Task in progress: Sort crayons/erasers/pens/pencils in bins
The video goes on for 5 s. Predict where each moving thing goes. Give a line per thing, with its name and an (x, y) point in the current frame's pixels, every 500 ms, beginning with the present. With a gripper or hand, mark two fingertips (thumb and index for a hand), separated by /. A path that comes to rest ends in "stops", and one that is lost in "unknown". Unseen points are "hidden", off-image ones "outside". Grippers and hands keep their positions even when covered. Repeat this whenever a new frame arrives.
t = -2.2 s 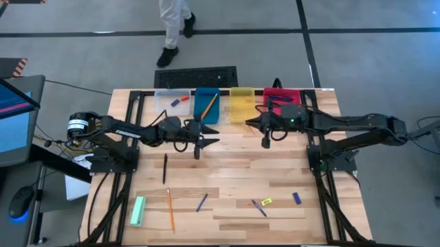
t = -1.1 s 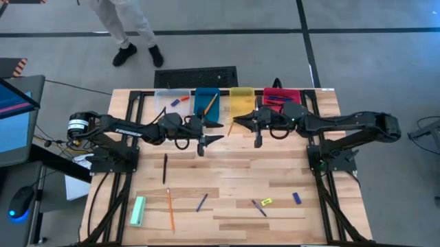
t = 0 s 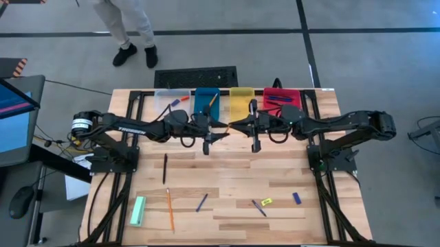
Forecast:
orange pencil: (226, 130) (225, 131) (225, 132) (224, 124) (221, 109) (216, 97) (212, 89) (213, 93) (212, 98) (211, 102) (210, 104)
robot's left gripper: (229, 126)/(229, 133) (230, 133)/(230, 133) (230, 131)/(230, 131) (228, 127)/(228, 128) (223, 110)/(223, 111) (214, 97)/(214, 98) (214, 93)/(215, 93) (216, 89)/(216, 89) (215, 97)/(215, 98) (213, 99)/(214, 99) (211, 103)/(212, 104)
robot's right gripper: (231, 125)/(231, 124) (231, 126)/(231, 124) (231, 128)/(231, 118) (244, 128)/(244, 116) (247, 136)/(247, 135) (250, 146)/(250, 145) (250, 145)/(250, 145) (247, 146)/(247, 145) (243, 147)/(243, 147) stops

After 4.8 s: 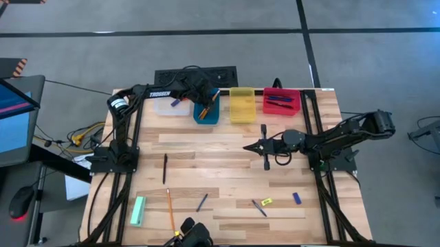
robot's left gripper: (212, 103)/(212, 103) (210, 102)/(212, 104) (209, 99)/(209, 99) (222, 113)/(222, 113) (223, 131)/(223, 131) (223, 134)/(223, 134) (221, 135)/(221, 135) (221, 135)/(221, 135) (221, 135)/(221, 135) (221, 138)/(221, 138) (221, 145)/(221, 145)
robot's right gripper: (243, 148)/(243, 148) (244, 149)/(244, 149) (244, 149)/(244, 149) (249, 146)/(249, 146) (253, 144)/(253, 144) (254, 148)/(254, 148) (254, 148)/(254, 148) (251, 161)/(251, 161) (254, 181)/(255, 180) (258, 201)/(261, 197) (256, 207)/(261, 201)

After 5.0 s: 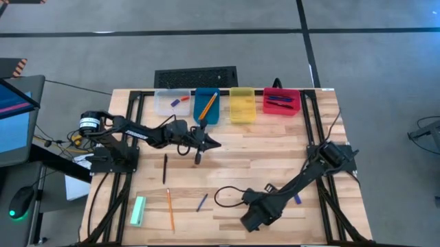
robot's left gripper: (221, 145)/(221, 145) (221, 146)/(221, 146) (221, 146)/(221, 146) (212, 141)/(212, 141) (206, 138)/(206, 138) (206, 135)/(206, 135) (206, 136)/(206, 136) (203, 123)/(203, 123) (202, 116)/(202, 116) stops
robot's right gripper: (256, 207)/(261, 201) (254, 208)/(258, 203) (256, 205)/(258, 201) (256, 204)/(257, 202) (253, 204)/(254, 203) (252, 196)/(252, 195) (247, 150)/(247, 149) (248, 106)/(248, 105) (240, 100)/(240, 100) (240, 103)/(240, 103) (240, 104)/(240, 103)

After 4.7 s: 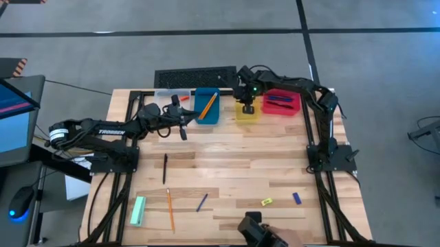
hand on the right: (273, 238)/(265, 226) (270, 235)/(264, 225) (268, 233)/(263, 224) (263, 234)/(265, 225) outside outside outside outside outside outside outside
robot's left gripper: (200, 113)/(200, 113) (201, 113)/(201, 113) (201, 113)/(201, 113) (200, 113)/(200, 113) (200, 114)/(200, 114) (201, 121)/(201, 121) (201, 131)/(201, 131) (176, 146)/(176, 146) (163, 155)/(167, 158) (163, 160)/(168, 162) (162, 162)/(165, 163)
robot's right gripper: (240, 103)/(240, 102) (240, 103)/(240, 102) (241, 104)/(241, 103) (241, 104)/(241, 98) (243, 100)/(243, 99) (242, 117)/(242, 117) (246, 138)/(246, 138) stops

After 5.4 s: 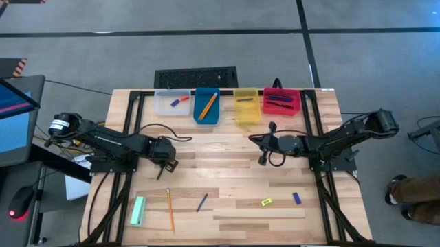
black pen: (163, 167) (188, 155) (212, 143) (222, 137) (222, 136) (223, 134) (227, 130) hidden hidden hidden hidden
robot's left gripper: (166, 160)/(167, 161) (200, 140)/(200, 141) (220, 133)/(220, 134) (225, 131)/(225, 133) (225, 131)/(225, 132) (225, 130)/(225, 133) (221, 129)/(221, 135) (214, 127)/(214, 132) stops
robot's right gripper: (249, 139)/(249, 139) (247, 139)/(247, 139) (229, 141)/(229, 137) (220, 139)/(222, 131) (220, 134)/(220, 133) (220, 134)/(220, 133) (224, 131)/(224, 129) (265, 105)/(266, 104) (281, 98)/(281, 97) (284, 103)/(284, 100) (281, 101)/(282, 98)

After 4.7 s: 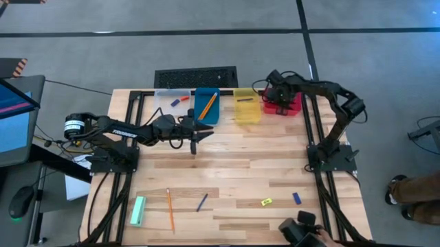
robot's left gripper: (214, 128)/(214, 132) (210, 128)/(210, 128) (209, 127)/(209, 127) (209, 127)/(209, 127) (209, 127)/(209, 127) (209, 127)/(209, 127) (209, 128)/(209, 128) (209, 131)/(209, 131) (209, 135)/(209, 137) (216, 140)/(217, 140) (223, 140)/(224, 141)
robot's right gripper: (283, 103)/(283, 99) (278, 95)/(278, 95) (258, 126)/(258, 126) (260, 161)/(259, 161) (267, 191)/(266, 182) (270, 207)/(269, 196) (271, 203)/(270, 197) (269, 197)/(269, 194) (255, 163)/(255, 160) (233, 143)/(233, 140) (229, 141)/(229, 138)

